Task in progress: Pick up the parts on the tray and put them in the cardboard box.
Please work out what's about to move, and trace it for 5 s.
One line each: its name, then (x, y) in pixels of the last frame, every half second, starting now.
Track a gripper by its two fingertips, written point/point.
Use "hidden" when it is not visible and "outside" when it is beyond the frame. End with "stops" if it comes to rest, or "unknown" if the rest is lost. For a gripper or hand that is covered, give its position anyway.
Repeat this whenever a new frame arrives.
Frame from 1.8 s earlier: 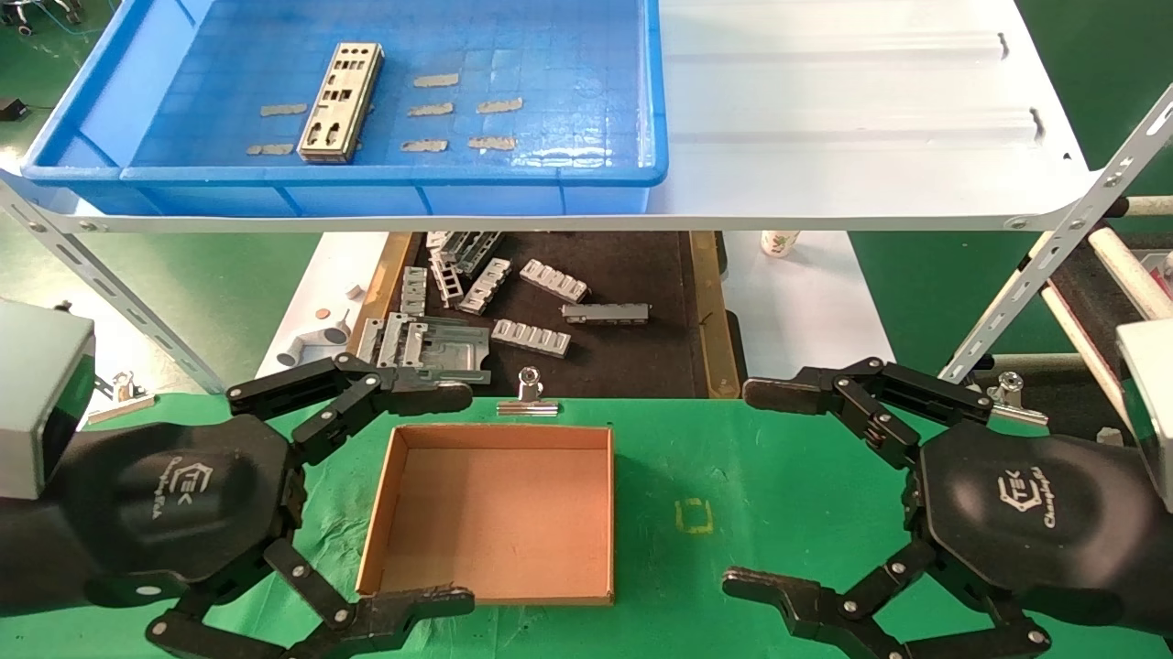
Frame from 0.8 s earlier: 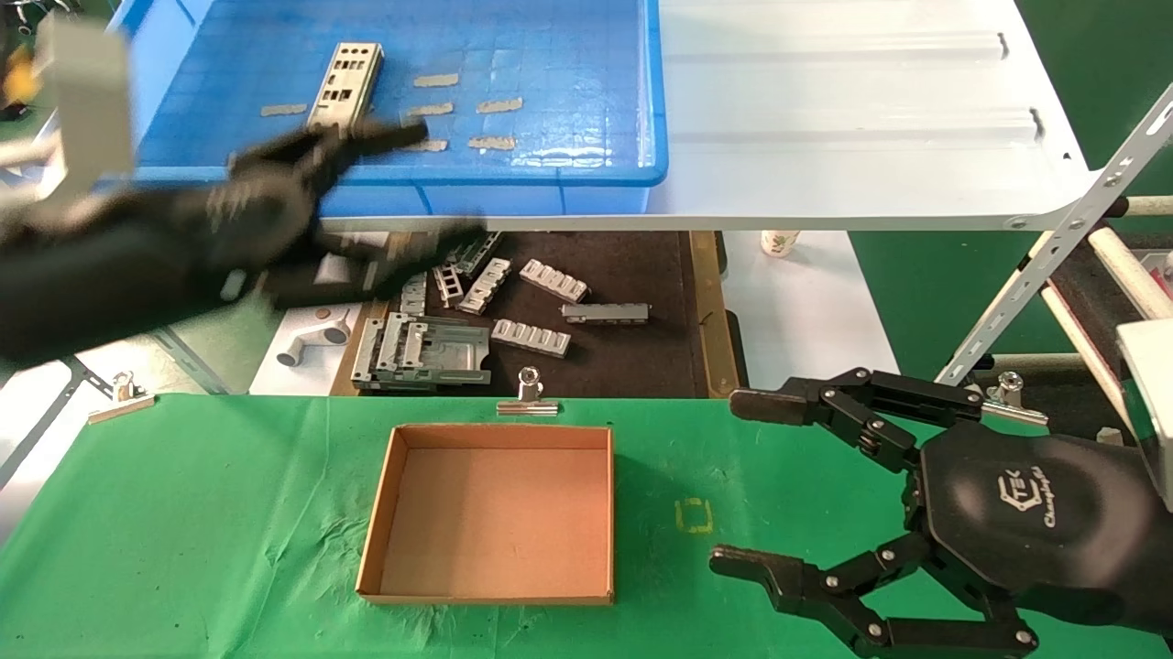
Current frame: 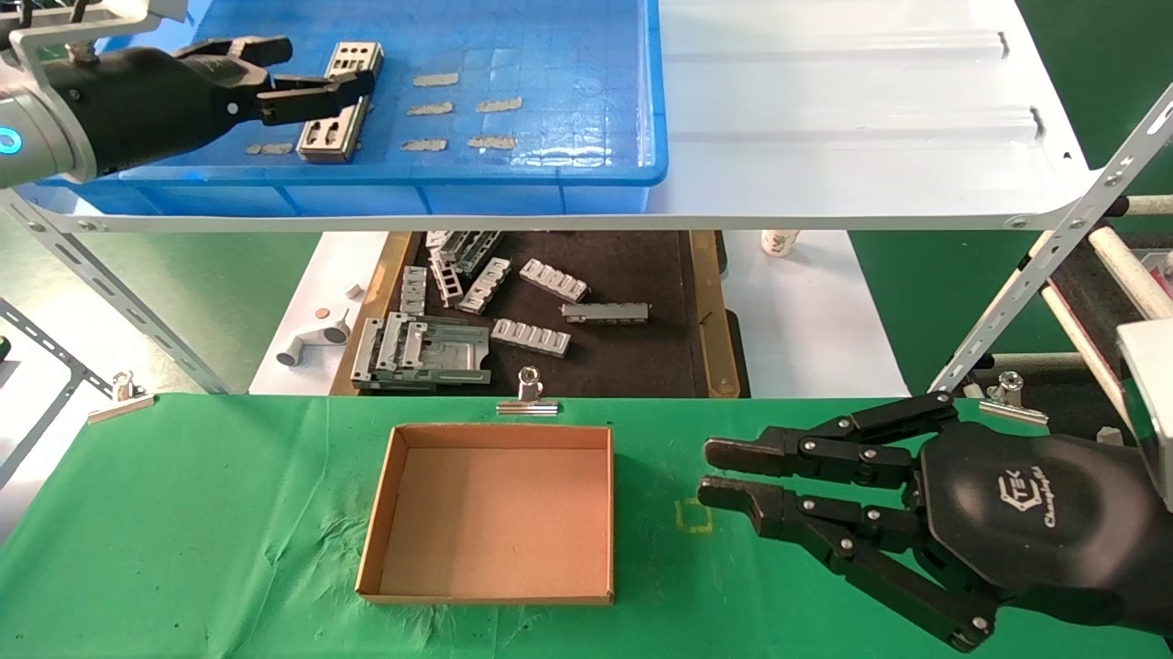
silver metal I/O shield plate: (341, 97) (341, 97) (342, 98) (343, 100) (344, 102) (345, 103) (345, 103) (345, 103) (344, 98) (342, 76) (340, 54)
left black gripper: (290, 48)/(372, 81) (295, 57)/(376, 82) (305, 62)/(372, 81) (317, 63)/(362, 78) (330, 65)/(352, 76) (345, 66)/(365, 77) (336, 66)/(378, 84) (323, 69)/(379, 91) (320, 69)/(377, 91) (324, 50)/(372, 70) (327, 31)/(367, 50)

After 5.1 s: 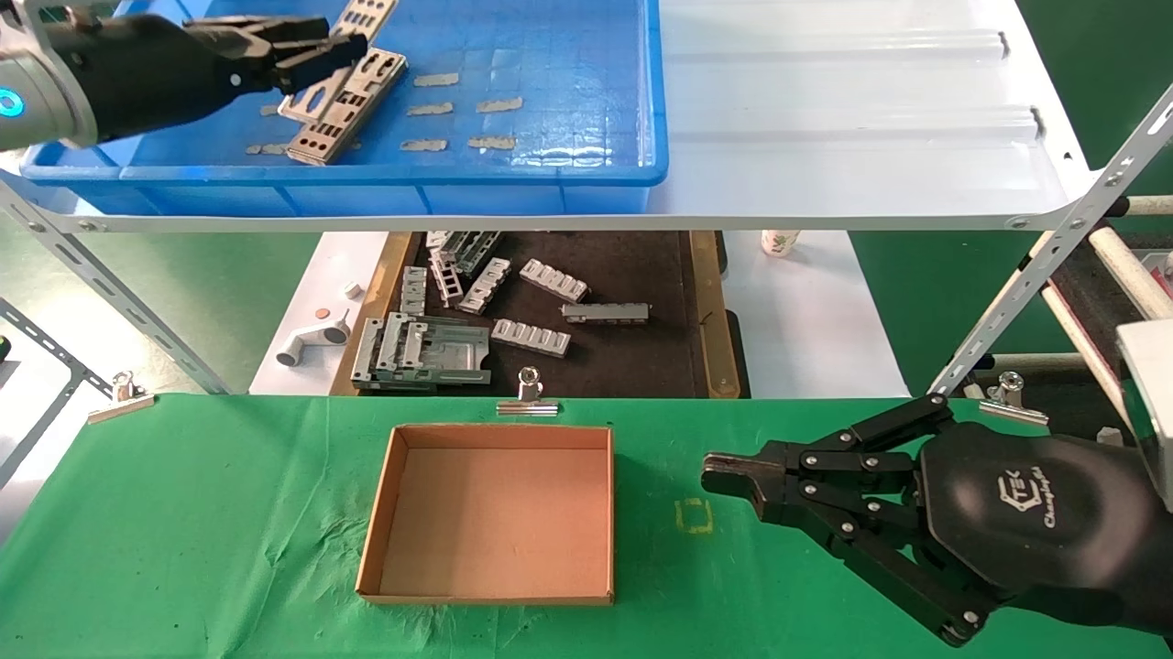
silver metal I/O shield plate: (339, 49) (378, 76) (438, 352) (474, 490) (492, 524) (498, 517) (504, 510) stops
left black gripper: (328, 27)/(367, 46) (386, 38)/(411, 67) (461, 319)/(458, 377) (501, 461)/(489, 523) (514, 496)/(507, 549) (520, 478)/(512, 540) (526, 459)/(517, 531) (524, 436)/(521, 524) (518, 410)/(524, 518) (512, 384)/(527, 512) (491, 377)/(504, 534)
right black gripper: (704, 465)/(704, 480) (704, 465)/(704, 480) (704, 465)/(704, 480) (704, 465)/(704, 480) (704, 465)/(704, 480) (704, 465)/(704, 480) (704, 465)/(704, 480) (709, 452)/(705, 495) (718, 432)/(707, 521) (728, 411)/(709, 548) (743, 395)/(721, 575)

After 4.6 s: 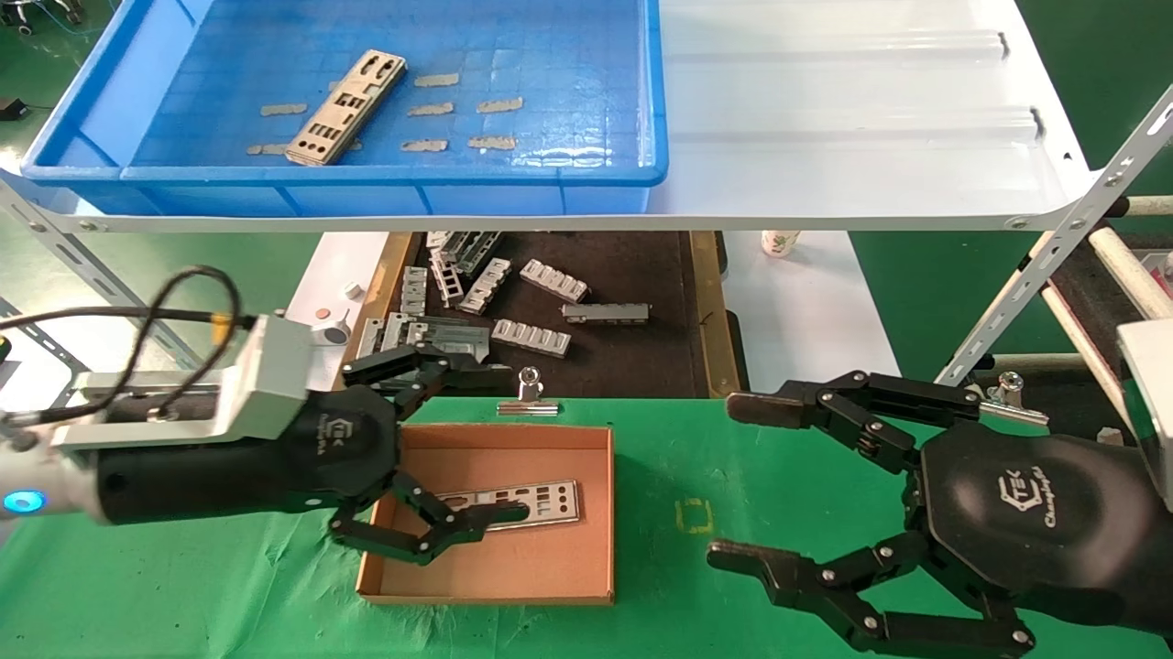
left black gripper: (511, 379)/(528, 511) (488, 379)/(499, 543) (474, 395)/(478, 592) stops
right black gripper: (729, 406)/(709, 553) (744, 393)/(722, 577) stops

